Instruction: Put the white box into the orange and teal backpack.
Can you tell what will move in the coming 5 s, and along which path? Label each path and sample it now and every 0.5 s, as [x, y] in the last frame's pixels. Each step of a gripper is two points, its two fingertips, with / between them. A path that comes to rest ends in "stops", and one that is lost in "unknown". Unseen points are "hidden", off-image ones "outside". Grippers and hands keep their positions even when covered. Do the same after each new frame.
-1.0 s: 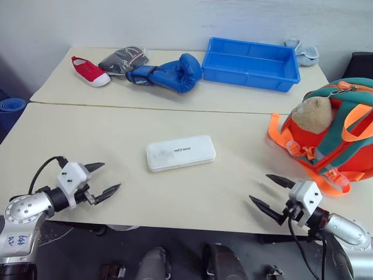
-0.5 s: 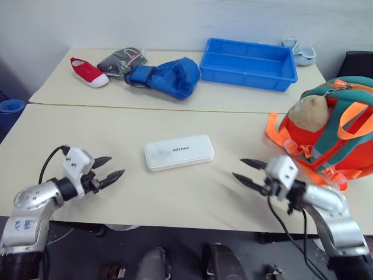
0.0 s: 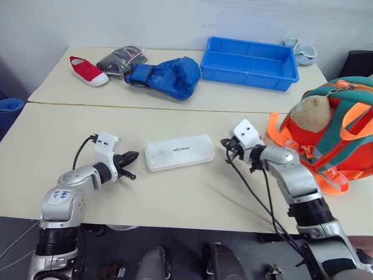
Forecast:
white rectangular box: [180, 153] [180, 153] [191, 177] [194, 188] [197, 188] [191, 185] [193, 180] [200, 171] [198, 174] [165, 164] [133, 140]
orange and teal backpack: [333, 134] [333, 134] [333, 134] [333, 134] [337, 140] [337, 140] [337, 140] [334, 136] [329, 131] [298, 131] [283, 147]
beige plush keychain: [311, 114] [311, 114] [311, 114] [311, 114] [315, 118] [318, 120] [318, 120] [310, 114] [295, 104] [240, 117] [239, 151]
left gripper: [138, 152]/[139, 153] [146, 153]/[147, 156] [153, 168]/[154, 170] [147, 184]/[150, 187] [146, 174]/[153, 170] [169, 177]/[178, 172] [176, 178]/[182, 175] [179, 172]/[184, 171] [176, 174]/[181, 176] [147, 167]/[152, 168] [119, 143]/[124, 143]
right gripper: [222, 140]/[220, 142] [215, 144]/[214, 146] [229, 178]/[228, 180] [248, 201]/[247, 203] [246, 196]/[245, 198] [231, 183]/[230, 186] [251, 186]/[249, 189] [274, 170]/[269, 175] [283, 142]/[280, 145] [234, 138]/[230, 139] [257, 183]/[252, 186]

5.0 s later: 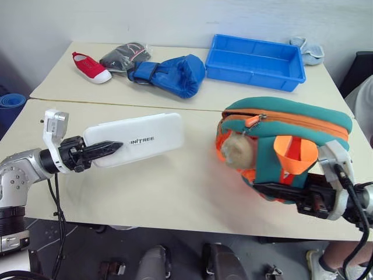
white rectangular box: [133, 140] [198, 107] [180, 107] [174, 108] [205, 115] hidden hidden hidden hidden hidden hidden
orange and teal backpack: [283, 147] [287, 139] [286, 148] [288, 155] [290, 158] [291, 157] [291, 154] [291, 152] [289, 152] stops
beige plush keychain: [239, 151] [245, 141] [237, 148] [241, 154] [251, 161] [253, 164] [255, 161] [248, 154] [247, 150] [249, 138] [198, 137]
left gripper: [119, 143]/[124, 143] [175, 115]/[180, 117] [159, 114]/[164, 115] [154, 115]/[158, 115] [179, 119]/[184, 122] [212, 123]/[214, 129] [256, 121]/[255, 130] [228, 116]/[224, 140] [240, 127]/[232, 161] [234, 130]/[231, 142] [185, 131]/[186, 137]
right gripper: [257, 183]/[252, 186] [268, 169]/[263, 171] [265, 179]/[261, 182] [271, 185]/[266, 188] [276, 191]/[272, 194] [276, 188]/[271, 190] [275, 183]/[271, 186] [270, 174]/[266, 176] [266, 173]/[262, 174] [265, 173]/[261, 175] [272, 176]/[268, 178]

